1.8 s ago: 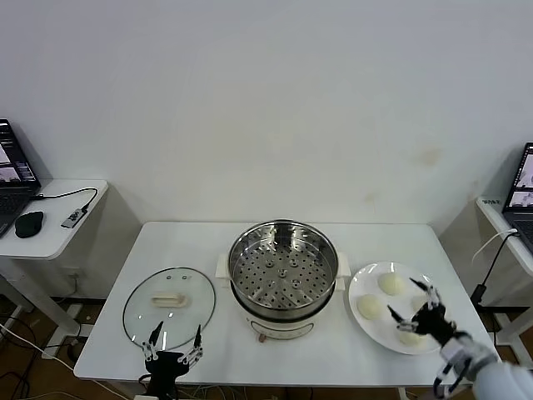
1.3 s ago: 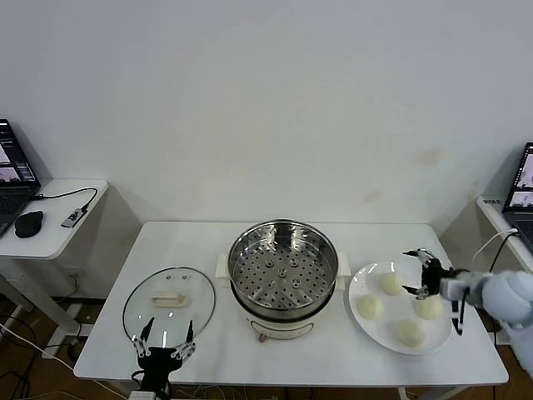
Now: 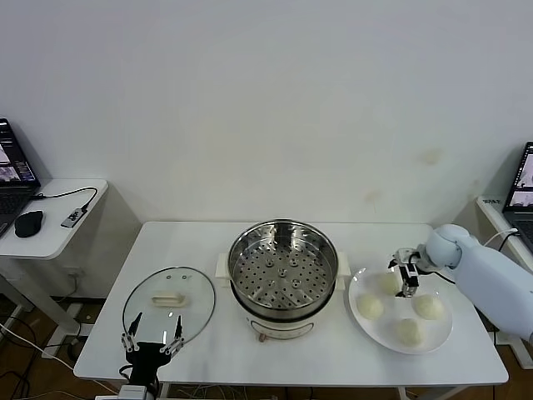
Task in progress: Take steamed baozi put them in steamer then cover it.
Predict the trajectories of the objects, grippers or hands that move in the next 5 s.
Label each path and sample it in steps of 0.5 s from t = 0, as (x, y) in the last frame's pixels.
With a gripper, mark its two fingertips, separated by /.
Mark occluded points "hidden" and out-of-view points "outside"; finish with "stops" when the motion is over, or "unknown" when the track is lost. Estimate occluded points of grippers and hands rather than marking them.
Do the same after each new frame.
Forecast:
white baozi: (391, 283) (391, 282) (386, 260) (379, 233) (347, 231) (309, 234) (278, 239) (277, 246) stops
robot's left gripper: (142, 312)/(181, 316) (143, 311)/(181, 315) (143, 311)/(181, 314) (143, 311)/(181, 313) (142, 313)/(179, 311) (137, 312)/(174, 310) (133, 310)/(170, 308) (132, 310)/(170, 307) (135, 308)/(173, 306) stops
robot's right gripper: (391, 270)/(397, 296) (390, 274)/(394, 293) (398, 265)/(402, 284) (377, 223)/(381, 244) (312, 202)/(320, 223) (272, 224)/(288, 239) (267, 238)/(287, 249) (264, 239)/(292, 252) (296, 223)/(320, 246) (363, 232)/(378, 263) (384, 270)/(395, 302)

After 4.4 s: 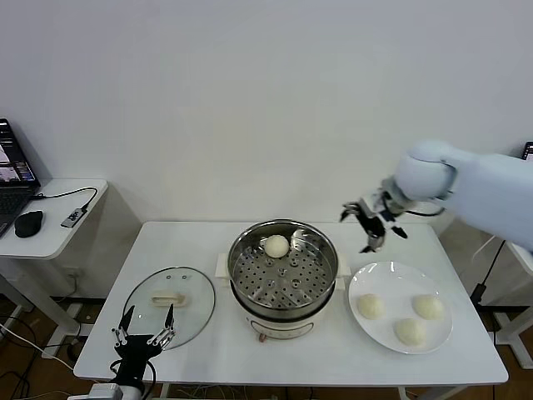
white baozi: (370, 306) (370, 306) (370, 306) (370, 306) (373, 301) (380, 277) (357, 233) (303, 235) (275, 253) (252, 268) (252, 268)
robot's right gripper: (352, 226)/(368, 257) (384, 264)/(395, 296) (378, 288)/(388, 319) (368, 293)/(376, 322) (369, 296)/(375, 316) (383, 267)/(388, 288) (351, 218)/(356, 241) (292, 230)/(296, 254) (256, 252)/(259, 275) (254, 258)/(256, 280) (255, 248)/(258, 278)

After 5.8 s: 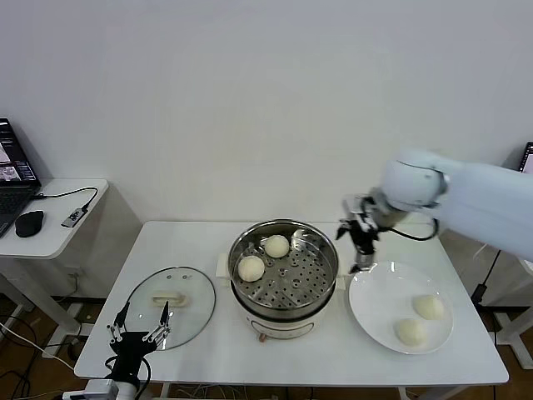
white baozi: (410, 332) (410, 332) (410, 332) (410, 331) (411, 331) (411, 330) (398, 283) (371, 240) (313, 249) (286, 268) (282, 283)
robot's left gripper: (130, 302)/(168, 301) (131, 306)/(169, 305) (130, 308)/(168, 307) (129, 308)/(167, 307) (129, 308)/(167, 307) (129, 308)/(167, 306) (132, 302)/(170, 301) (132, 299)/(171, 298) (124, 300)/(163, 298) (117, 298)/(157, 295) (116, 299)/(156, 296)
robot's right gripper: (347, 243)/(357, 276) (404, 280)/(417, 313) (418, 308)/(432, 342) (413, 319)/(426, 352) (411, 321)/(420, 348) (412, 321)/(419, 344) (410, 285)/(416, 307) (365, 228)/(371, 251) (299, 238)/(311, 259) (276, 266)/(295, 281) (273, 282)/(295, 291)

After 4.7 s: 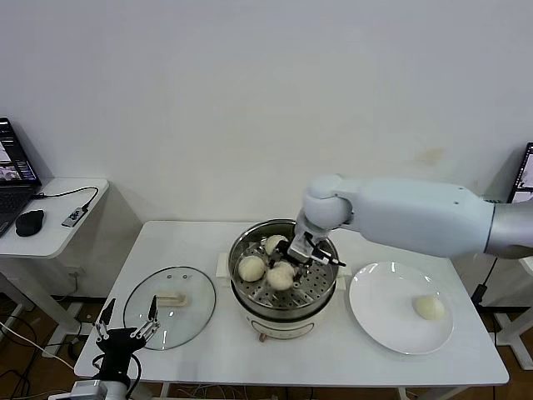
white baozi: (281, 276) (283, 288) stops
white baozi: (428, 307) (428, 307) (428, 307) (428, 307) (428, 307) (428, 307) (428, 306) (429, 304) (429, 302) (401, 261) (347, 237)
robot's left gripper: (116, 298)/(156, 295) (116, 299)/(156, 296) (117, 296)/(157, 294) (122, 293)/(162, 292) stops
robot's right gripper: (273, 271)/(294, 283) (272, 284)/(298, 295) (280, 258)/(310, 276) (350, 232)/(366, 262) (412, 265)/(423, 297) (433, 286)/(441, 317) (435, 292)/(442, 321) (431, 297)/(436, 320) (431, 292)/(435, 313) (406, 248)/(409, 270) (343, 224)/(345, 247)

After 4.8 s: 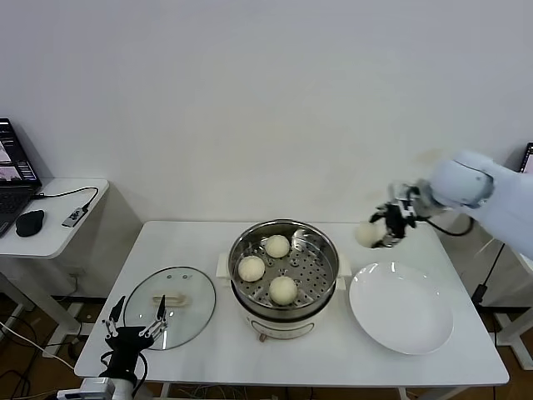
white baozi: (369, 233) (315, 242) (311, 254) (309, 262) stops
robot's left gripper: (125, 295)/(165, 295) (125, 296)/(164, 295) (124, 296)/(163, 294) (124, 296)/(163, 295) (124, 296)/(164, 294) (128, 296)/(167, 294) (132, 291)/(172, 292) (133, 286)/(165, 302) (152, 291)/(164, 311) (158, 282)/(164, 303) (162, 271)/(166, 291)
robot's right gripper: (369, 225)/(371, 248) (319, 233)/(320, 256) (313, 247)/(313, 269) (314, 247)/(314, 275) (317, 233)/(314, 264) (319, 204)/(303, 234) (362, 210)/(332, 230) (453, 253)/(413, 258) (504, 289)/(458, 286) (513, 302)/(465, 297) (514, 307)/(467, 302)

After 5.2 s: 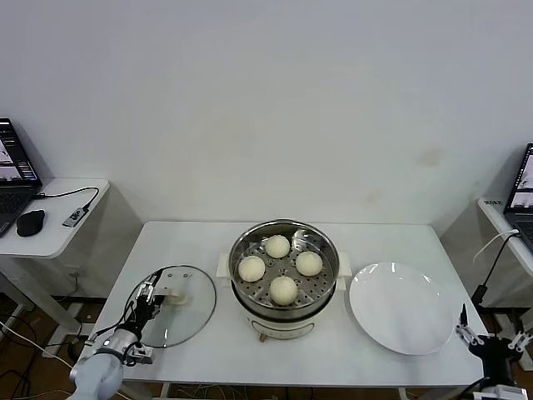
glass lid with cream handle: (171, 306) (171, 302) (170, 300) (159, 294) (152, 273) (183, 258) (220, 256) (249, 258) (277, 260) (283, 263) (284, 264)
robot's left gripper: (162, 268)/(166, 288) (165, 270)/(167, 281) (169, 274)/(169, 276) (155, 266)/(156, 267) (138, 243)/(140, 245) (171, 223)/(172, 226) (226, 221)/(227, 224) (267, 220)/(267, 222) (279, 224)/(279, 227) (280, 229)/(281, 231) (282, 230)/(282, 233)
robot's right gripper: (514, 309)/(466, 303) (509, 311)/(462, 305) (507, 312)/(461, 307) (500, 310)/(454, 306) (482, 308)/(438, 307) (458, 302)/(416, 303) (445, 300)/(405, 302) (440, 302)/(401, 305) (439, 304)/(401, 307) stops

